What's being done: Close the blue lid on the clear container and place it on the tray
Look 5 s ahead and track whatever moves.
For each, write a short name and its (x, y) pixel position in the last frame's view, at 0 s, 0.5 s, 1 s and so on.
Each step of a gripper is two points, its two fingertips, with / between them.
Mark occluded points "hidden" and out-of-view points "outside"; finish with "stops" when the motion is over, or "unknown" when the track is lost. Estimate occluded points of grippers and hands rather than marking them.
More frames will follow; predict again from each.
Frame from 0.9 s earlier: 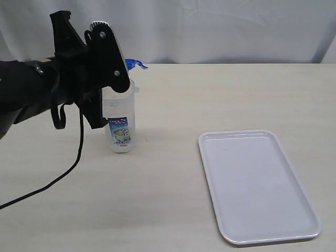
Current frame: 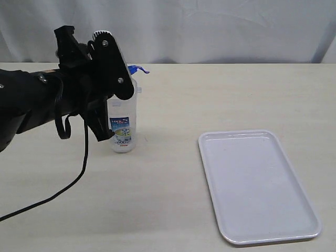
blue lid: (117, 72) (116, 77) (115, 82) (113, 89) stops
robot's left gripper: (115, 72)/(117, 77) (114, 83)/(116, 88) (115, 91)/(116, 96) (110, 91)/(114, 105) (94, 73)/(110, 103) (44, 47)/(46, 49) (69, 79)/(70, 80) (79, 98)/(80, 99) (80, 100)/(81, 101) (83, 105)/(84, 106) (80, 100)/(81, 100)
robot's right gripper: outside outside outside outside outside outside outside (330, 9)/(332, 9) (187, 42)/(188, 42) (153, 52)/(155, 52) (147, 69)/(148, 69)

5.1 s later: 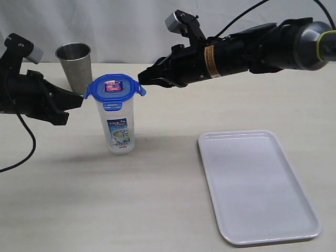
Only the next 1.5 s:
robot's left gripper: (80, 98)/(81, 99) (88, 104)/(89, 105) (86, 105)/(87, 106) (84, 100)/(85, 101)
robot's right gripper: (146, 69)/(147, 69) (151, 66)/(153, 66) (147, 72)/(149, 72) (143, 76)/(144, 76)

